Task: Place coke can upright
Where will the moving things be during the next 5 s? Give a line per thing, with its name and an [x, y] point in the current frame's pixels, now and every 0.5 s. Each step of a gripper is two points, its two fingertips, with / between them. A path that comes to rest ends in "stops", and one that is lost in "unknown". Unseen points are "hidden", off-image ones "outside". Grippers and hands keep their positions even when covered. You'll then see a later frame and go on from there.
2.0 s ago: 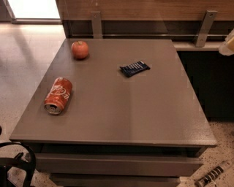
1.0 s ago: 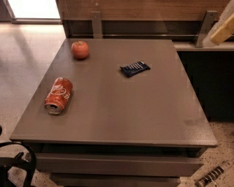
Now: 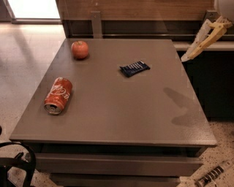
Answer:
robot gripper: [182, 60]/[190, 0] [178, 58]/[184, 0] [161, 54]/[158, 0] [147, 54]/[133, 0] [136, 52]/[112, 0] [128, 50]/[95, 0] [122, 51]/[83, 0] [110, 61]/[59, 7] [104, 67]/[47, 23] [101, 73]/[43, 36] [98, 79]/[41, 45]

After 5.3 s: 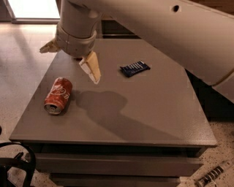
robot gripper: [97, 83]/[40, 51] [94, 82]/[37, 52] [91, 81]/[33, 53] [89, 83]/[29, 57] [86, 88]/[27, 67] [84, 95]/[25, 76] [83, 98]/[25, 81] [83, 98]/[26, 82] [83, 100]/[28, 86] [79, 103]/[36, 92] [70, 103]/[46, 96]

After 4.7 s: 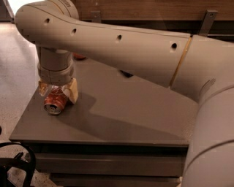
red coke can: [58, 96] [58, 97] [60, 98] [66, 89] [72, 80] [77, 73] [80, 69] [87, 74] [95, 81] [94, 81] [93, 82]
robot gripper: [74, 103]/[42, 95] [70, 103]/[46, 97] [72, 103]/[48, 97] [78, 95]/[54, 88] [85, 87]/[60, 80] [90, 81]/[66, 73] [93, 79]/[68, 69] [100, 85]/[76, 71] [106, 92]/[84, 77] [105, 93]/[83, 77] [103, 95]/[83, 76]

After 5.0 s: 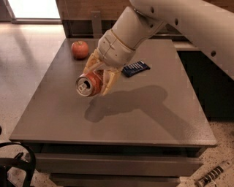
red coke can: [93, 82] [86, 81] [78, 80] [77, 81] [76, 82] [74, 83] [70, 87] [63, 90] [58, 91] stops
robot gripper: [103, 95]/[83, 76] [94, 96]/[79, 72] [83, 97]/[74, 70] [80, 97]/[74, 70] [76, 97]/[73, 71] [71, 99]/[72, 73] [66, 103]/[71, 77] [58, 106]/[65, 80] [52, 106]/[60, 82] [49, 104]/[57, 82] [49, 104]/[60, 83]

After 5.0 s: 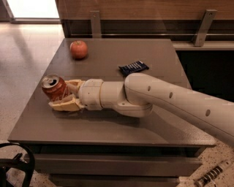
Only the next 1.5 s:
robot gripper: [49, 104]/[60, 83] [50, 104]/[60, 83] [49, 108]/[63, 79] [49, 114]/[67, 74]

